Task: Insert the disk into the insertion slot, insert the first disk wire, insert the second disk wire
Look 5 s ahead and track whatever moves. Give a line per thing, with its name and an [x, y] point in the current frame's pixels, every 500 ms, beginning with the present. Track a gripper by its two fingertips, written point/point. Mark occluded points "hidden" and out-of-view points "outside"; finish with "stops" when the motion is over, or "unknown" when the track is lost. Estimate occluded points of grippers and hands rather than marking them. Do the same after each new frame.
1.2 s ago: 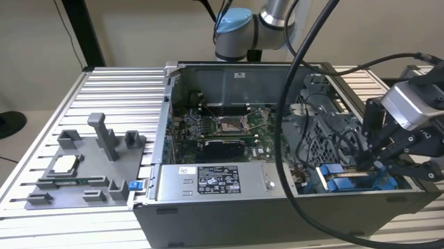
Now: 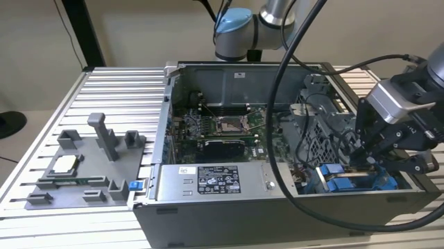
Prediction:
gripper: [356, 159]/[356, 159] [356, 159]/[356, 159] [357, 159]/[357, 159] [357, 159]/[357, 159] [356, 159]/[356, 159] [356, 159]/[356, 159] [356, 160]/[356, 160] [356, 160]/[356, 160] [356, 161]/[356, 161] [355, 163]/[355, 163] [351, 154]/[361, 173]

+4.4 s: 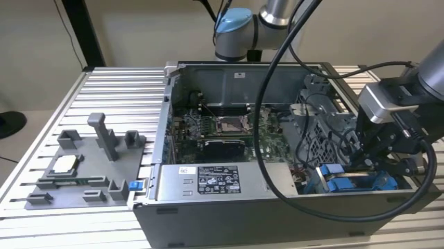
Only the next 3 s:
gripper: [355, 162]/[355, 162] [354, 164]/[354, 164] [348, 137]/[373, 182] [354, 128]/[381, 173] [360, 118]/[389, 165] [362, 114]/[392, 161] [362, 114]/[392, 161]

